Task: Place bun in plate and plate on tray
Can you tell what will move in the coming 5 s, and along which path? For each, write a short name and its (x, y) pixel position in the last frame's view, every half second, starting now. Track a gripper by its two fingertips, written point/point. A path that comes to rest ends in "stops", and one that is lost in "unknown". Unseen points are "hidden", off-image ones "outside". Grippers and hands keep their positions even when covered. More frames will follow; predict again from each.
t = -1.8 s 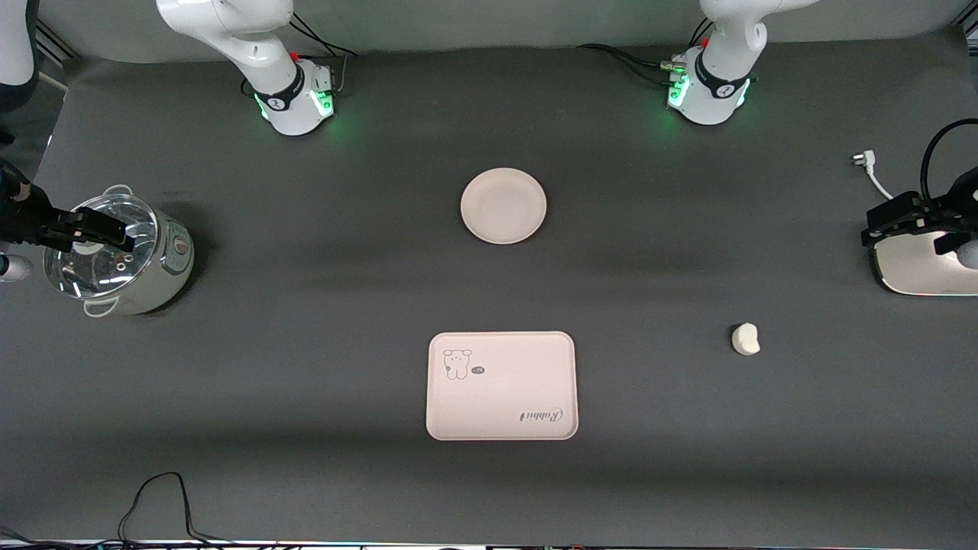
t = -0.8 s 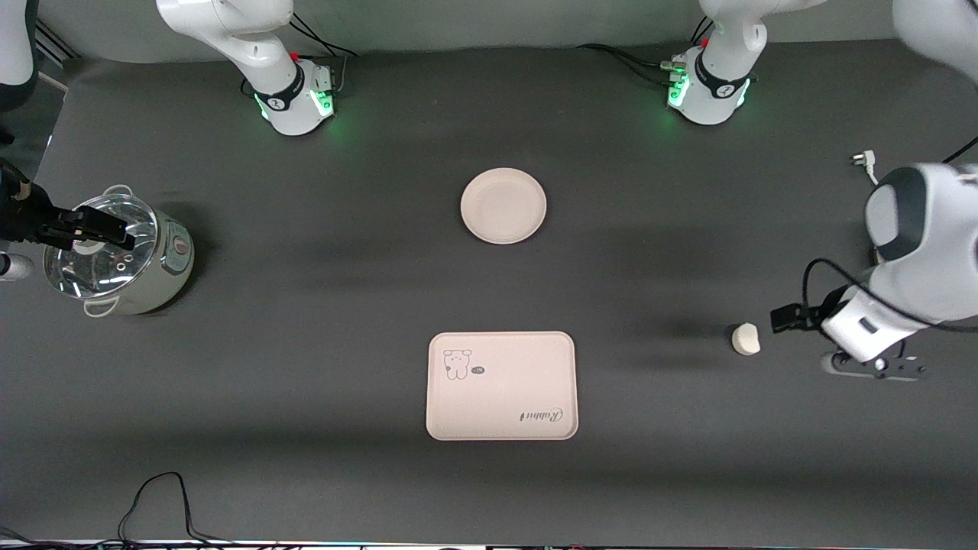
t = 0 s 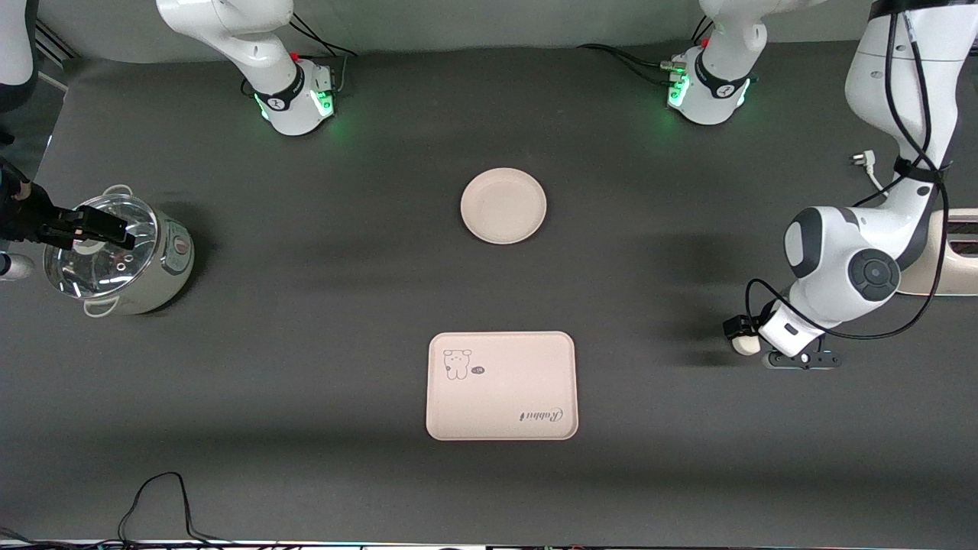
white bun: (746, 339) (746, 338) (749, 321) (693, 269) (578, 200) hidden hidden hidden (503, 217) stops
robot's left gripper: (729, 336)/(771, 336) (724, 338)/(762, 337) (742, 335)/(747, 335) (698, 253)/(703, 253) (564, 189)/(569, 189) (512, 197)/(515, 197) (507, 207)/(517, 206) (493, 207)/(529, 204) (494, 208)/(532, 205) (493, 209)/(531, 206) (523, 240)/(567, 234)

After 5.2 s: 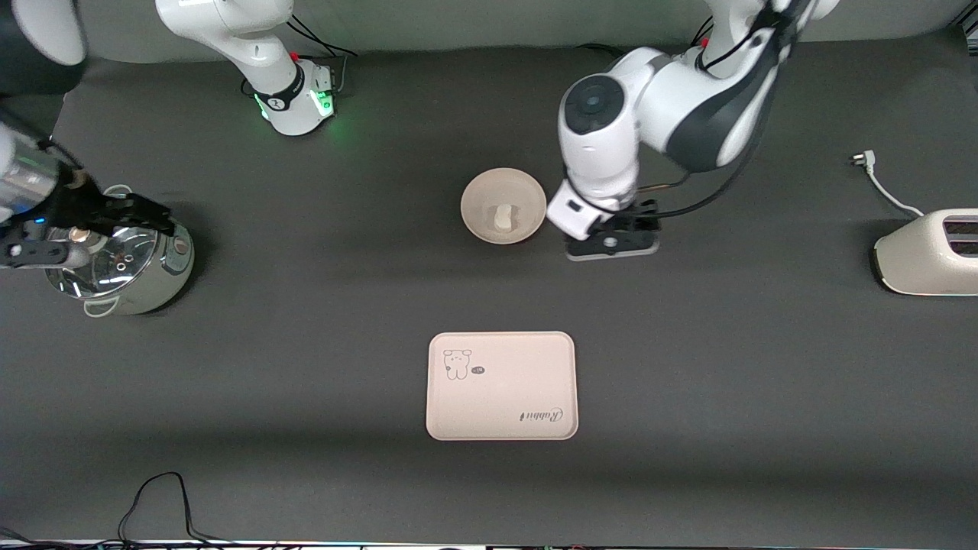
robot's left gripper: (585, 244)/(636, 239) (726, 251)/(783, 245) (768, 243)/(824, 235) (791, 237)/(849, 229) (804, 232)/(865, 224) (807, 238)/(869, 230) (810, 240)/(871, 232) (801, 239)/(862, 233) (786, 233)/(847, 228) stops
robot's right gripper: (111, 232)/(167, 231) (297, 171)/(352, 174) (423, 117)/(474, 117) (434, 152)/(479, 150) (435, 183)/(473, 179) (436, 202)/(472, 199) (443, 204)/(477, 201) (454, 206)/(472, 204) (465, 207)/(466, 206) (467, 201)/(468, 201) (461, 181)/(463, 181)

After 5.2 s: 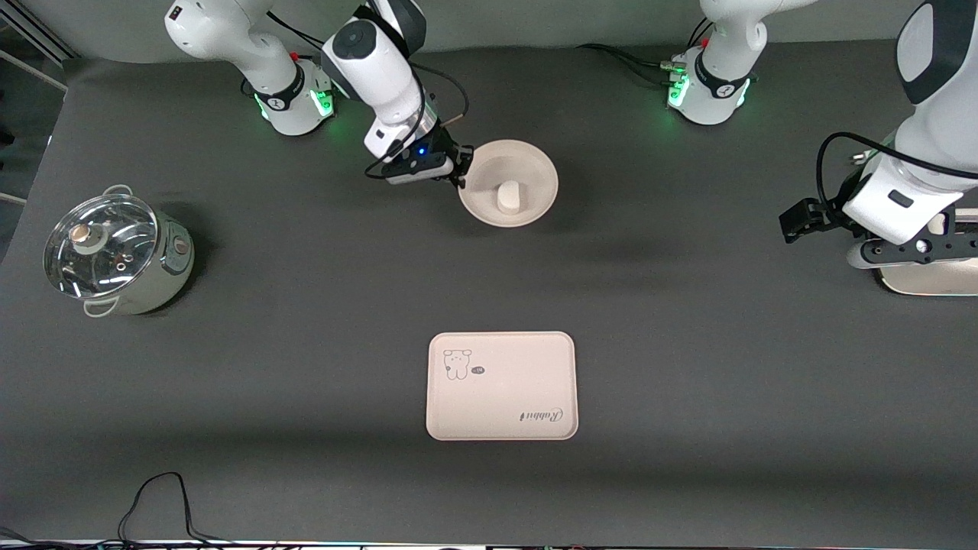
white bun: (509, 196) (511, 271) (514, 350) (508, 393) (506, 401) stops
round cream plate: (507, 183) (511, 255) (516, 332) (511, 375) (509, 383) stops
robot's right gripper: (460, 186)/(461, 186) (459, 257)/(460, 256) (464, 343)/(466, 343) (460, 370)/(461, 370) (460, 381)/(461, 381) (453, 384)/(472, 386) (410, 355)/(453, 359) (270, 279)/(322, 283) (112, 248)/(167, 246) (82, 250)/(141, 249) (71, 250)/(129, 250)

